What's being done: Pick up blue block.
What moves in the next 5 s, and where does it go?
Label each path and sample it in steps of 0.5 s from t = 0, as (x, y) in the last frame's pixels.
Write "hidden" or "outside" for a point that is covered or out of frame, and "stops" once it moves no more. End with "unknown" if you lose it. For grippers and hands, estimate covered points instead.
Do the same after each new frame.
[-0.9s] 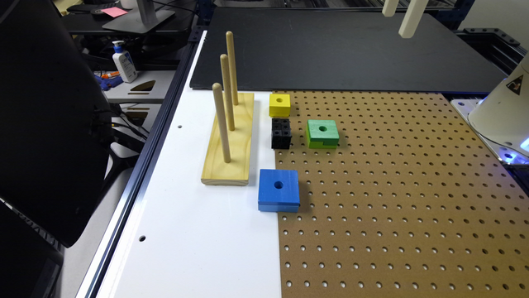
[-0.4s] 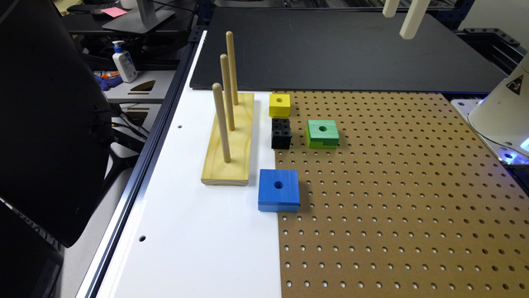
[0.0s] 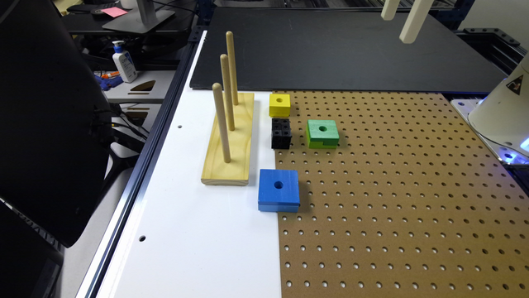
gripper: (395, 23) (389, 29) (376, 37) (361, 41) (349, 52) (348, 59) (343, 67) (337, 72) (318, 109) (303, 127) (298, 138)

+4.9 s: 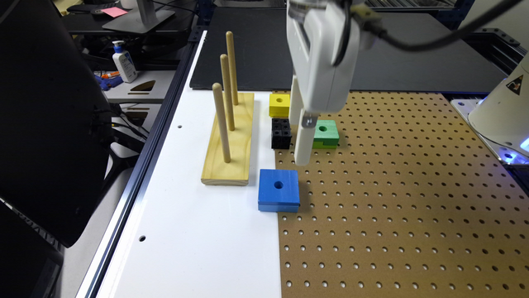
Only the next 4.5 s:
gripper: (299, 131) (292, 152) (276, 166) (275, 170) (275, 170) (277, 173) (278, 176) (279, 182) stops

